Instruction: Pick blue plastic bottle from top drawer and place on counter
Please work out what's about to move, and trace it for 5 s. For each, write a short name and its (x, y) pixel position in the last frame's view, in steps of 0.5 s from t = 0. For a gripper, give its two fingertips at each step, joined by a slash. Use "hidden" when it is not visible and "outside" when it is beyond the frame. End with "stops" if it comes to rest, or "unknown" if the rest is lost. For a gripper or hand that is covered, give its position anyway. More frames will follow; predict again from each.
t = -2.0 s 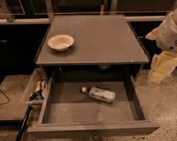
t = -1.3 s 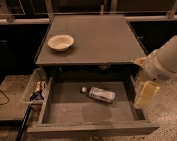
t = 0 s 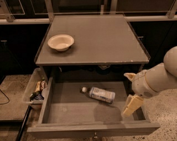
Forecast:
blue plastic bottle: (100, 94) (100, 94) (100, 94) (100, 94) (100, 94) (100, 94) (100, 94) (100, 94) (100, 95) (101, 94) (105, 90)
robot gripper with yellow fingers: (124, 116)/(124, 74) (114, 114)/(118, 76) (105, 113)/(111, 78) (100, 112)/(106, 80) (99, 110)/(105, 80) (99, 109)/(105, 80) (99, 109)/(104, 82) (98, 107)/(103, 85) (98, 103)/(102, 87) (100, 100)/(102, 87) (104, 97)/(105, 82)

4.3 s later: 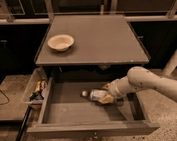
blue plastic bottle: (101, 96) (104, 91) (109, 87) (116, 77) (116, 75) (114, 62) (111, 45) (108, 39) (108, 38) (107, 42) (107, 42)
robot gripper with yellow fingers: (99, 101)/(102, 88) (102, 98)/(103, 84) (108, 94)/(108, 78) (114, 85)/(116, 69) (115, 83)/(117, 67) (113, 69)/(114, 54) (112, 52)/(112, 38) (108, 45)/(109, 32) (108, 44)/(109, 32) (107, 47)/(108, 35) (107, 47)/(108, 35)

